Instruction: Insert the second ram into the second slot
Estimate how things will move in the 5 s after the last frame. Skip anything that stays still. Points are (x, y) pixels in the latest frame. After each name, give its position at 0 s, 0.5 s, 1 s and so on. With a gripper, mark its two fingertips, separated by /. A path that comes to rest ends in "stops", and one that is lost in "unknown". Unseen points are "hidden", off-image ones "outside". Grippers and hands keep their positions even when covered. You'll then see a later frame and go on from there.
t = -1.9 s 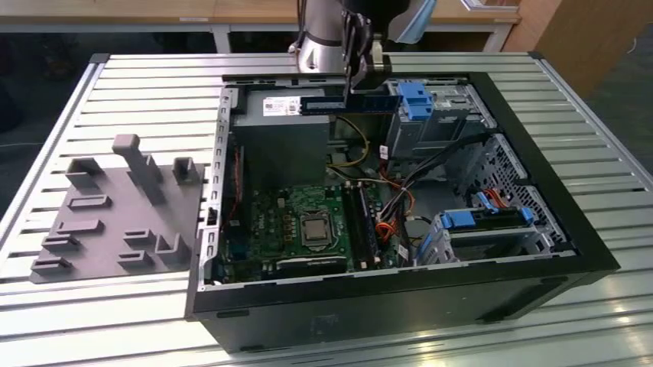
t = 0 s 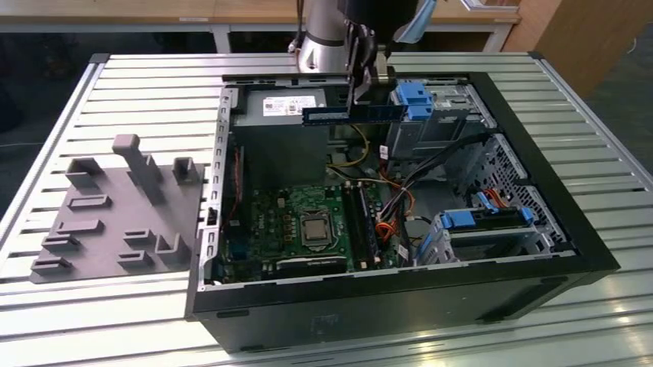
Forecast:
blue RAM stick: (354, 115) (355, 118) (356, 121) (357, 125) (358, 129) (359, 133) stops
gripper: (357, 112)/(357, 114) (358, 115)/(358, 117) (359, 119)/(359, 121) (360, 123)/(360, 125) (361, 127)/(361, 129) (361, 131)/(362, 133) stops

